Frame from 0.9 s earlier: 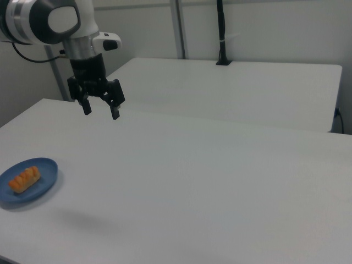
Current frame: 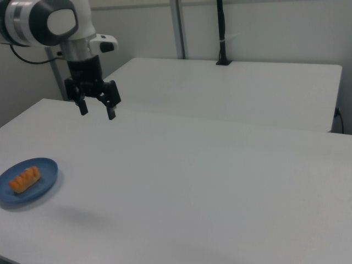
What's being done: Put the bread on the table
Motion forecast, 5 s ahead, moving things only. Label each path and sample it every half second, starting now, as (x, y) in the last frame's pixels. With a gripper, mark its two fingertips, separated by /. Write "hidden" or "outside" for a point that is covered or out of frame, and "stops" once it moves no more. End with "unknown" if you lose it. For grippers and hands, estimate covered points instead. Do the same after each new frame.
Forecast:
golden bread roll: (25, 179) (25, 179) (25, 179) (25, 179) (25, 179) (25, 179) (24, 178) (23, 175) (23, 173) (30, 154) (38, 131)
gripper: (112, 119)/(87, 115) (65, 117)/(43, 113) (20, 133)/(1, 129) (15, 153)/outside (21, 172)/(7, 165) (26, 179)/(12, 173) (30, 184)/(19, 178) (28, 183)/(22, 180) (27, 179)/(22, 177) (25, 161)/(20, 159) (41, 134)/(35, 134)

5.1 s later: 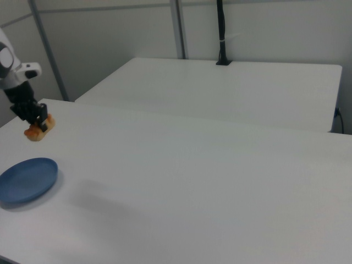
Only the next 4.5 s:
golden bread roll: (40, 128) (56, 126) (72, 124) (82, 125) (82, 130) (83, 134) stops
gripper: (45, 131)/(38, 130) (68, 115)/(61, 115) (82, 119)/(76, 117) (86, 128)/(79, 127) (85, 135)/(77, 134) (88, 137)/(74, 135) (90, 131)/(71, 128) (93, 111)/(74, 108) (106, 102)/(85, 101) (108, 104)/(83, 103)

